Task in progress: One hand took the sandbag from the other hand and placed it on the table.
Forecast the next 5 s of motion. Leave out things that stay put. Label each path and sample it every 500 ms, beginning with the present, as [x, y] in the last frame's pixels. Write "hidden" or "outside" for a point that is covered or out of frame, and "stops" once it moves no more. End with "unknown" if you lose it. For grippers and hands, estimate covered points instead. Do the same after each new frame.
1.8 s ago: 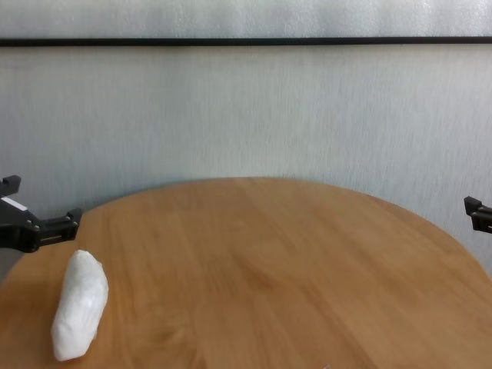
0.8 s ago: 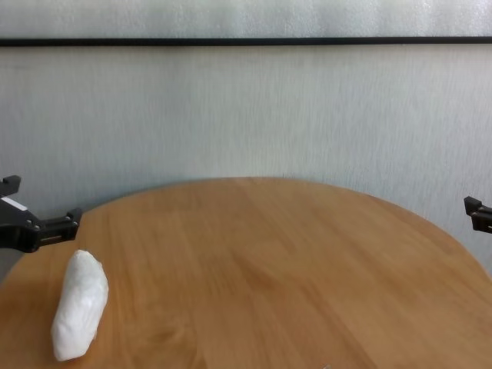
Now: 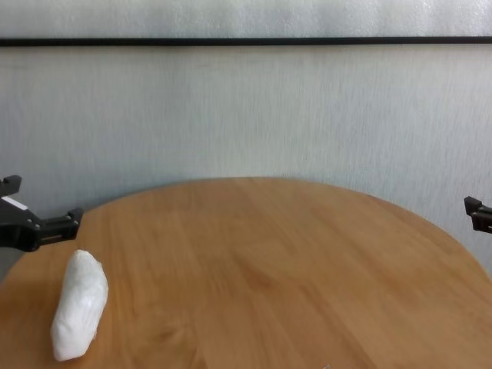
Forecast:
robot's left gripper: [43, 200] [43, 214] [62, 213] [63, 237] [60, 264] [83, 276] [75, 287] [79, 301] [80, 308] [79, 312] [76, 311]

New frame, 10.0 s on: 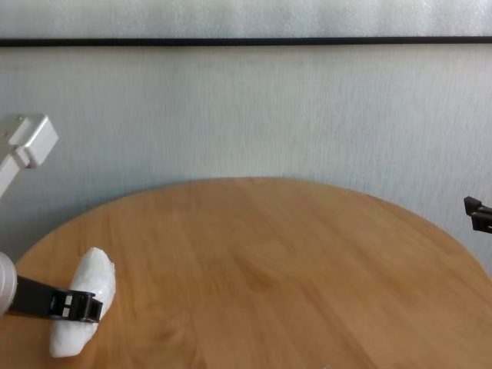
white plastic-wrapped sandbag: [83, 302] [87, 301] [97, 280] [110, 260] [122, 241] [133, 228] [147, 219] [168, 210] [188, 202] [210, 191] [232, 179]
robot's left gripper: [77, 311] [78, 311] [92, 296] [98, 269] [116, 251] [122, 241] [134, 231] [155, 220] [177, 216] [193, 210] [217, 199]

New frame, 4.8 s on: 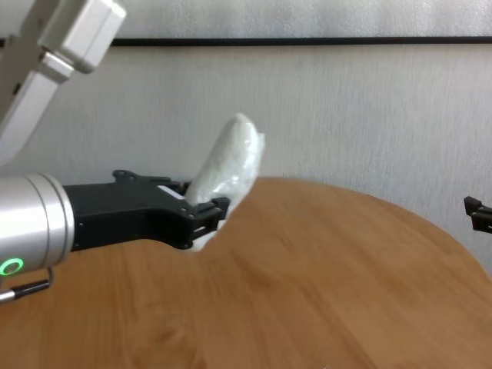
white plastic-wrapped sandbag: [224, 183] [244, 174] [251, 168] [257, 162] [259, 157] [259, 154] stops
robot's left gripper: [206, 200] [226, 193] [232, 183] [235, 184] [243, 173] stops

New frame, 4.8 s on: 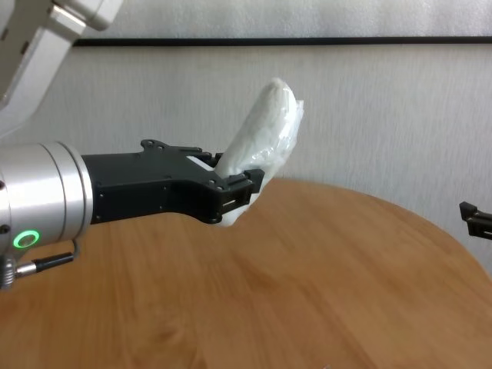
robot's right gripper: outside [489, 201] [478, 181] [474, 176] [472, 148] [455, 150] [438, 155] [430, 139] [409, 131] [387, 128] [362, 130]

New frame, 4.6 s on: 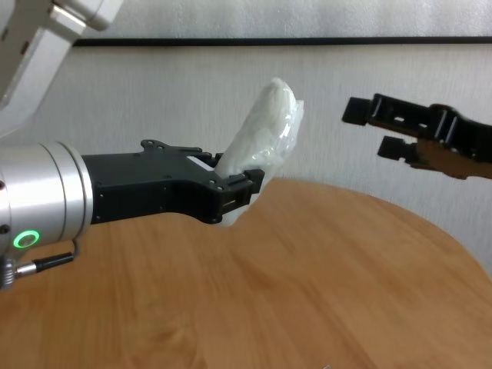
robot's right gripper: [381, 132] [360, 127] [355, 122] [345, 128] [332, 134] [306, 123] [303, 118] [294, 126] [286, 130] [279, 131] [276, 132]

